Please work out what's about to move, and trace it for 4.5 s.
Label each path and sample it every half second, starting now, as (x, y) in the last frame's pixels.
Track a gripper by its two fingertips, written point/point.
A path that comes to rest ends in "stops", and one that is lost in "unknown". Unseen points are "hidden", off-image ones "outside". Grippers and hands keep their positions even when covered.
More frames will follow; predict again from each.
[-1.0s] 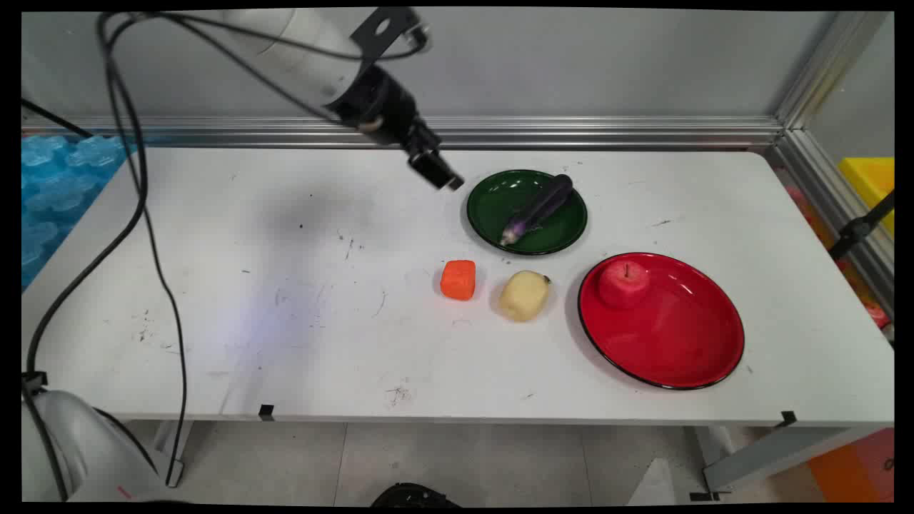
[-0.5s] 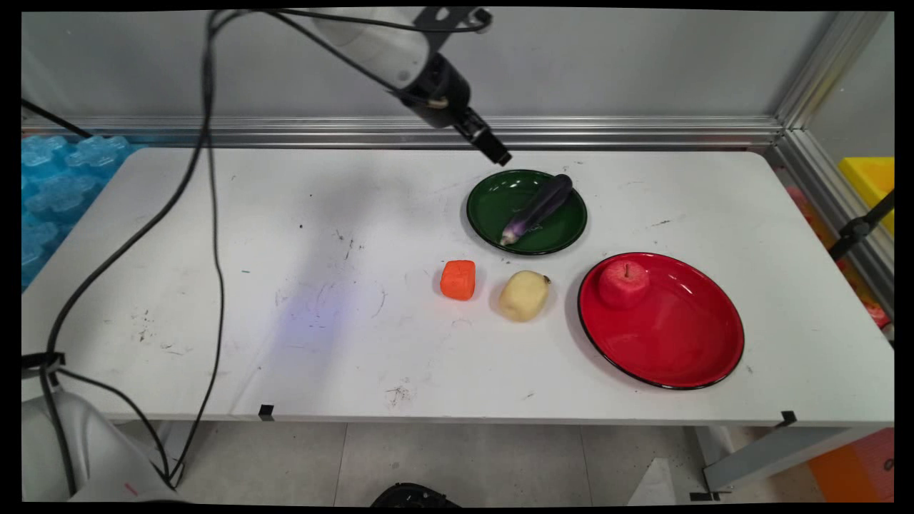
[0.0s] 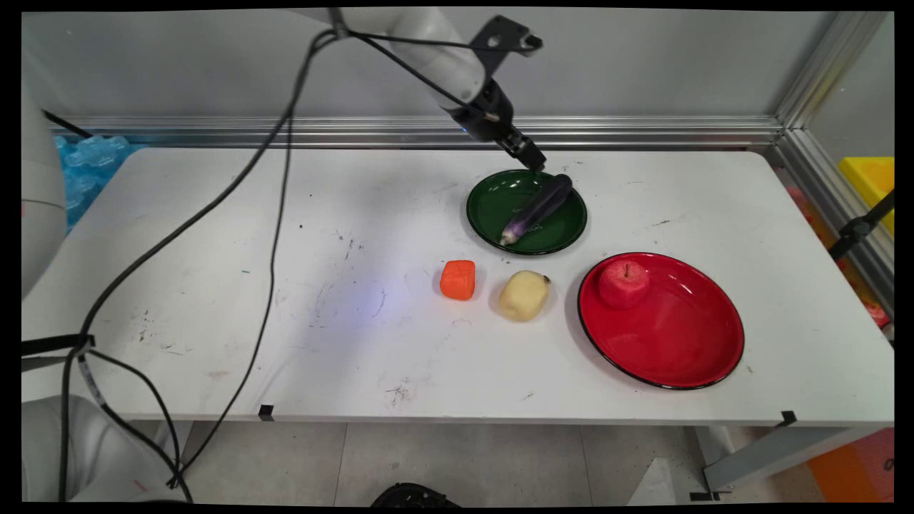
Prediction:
purple eggplant: (541, 208) (541, 208) (541, 208) (540, 208) (528, 201) (522, 176) (505, 174) (479, 222) (471, 276) (479, 318)
robot gripper: (536, 168)/(541, 163) (553, 197)/(544, 182) (557, 215)/(541, 199) (551, 214)/(539, 202) (541, 207)/(530, 196) (536, 184)/(527, 170) (511, 189)/(516, 171) (474, 239)/(483, 215) (459, 295)/(469, 267) (466, 338)/(473, 309)

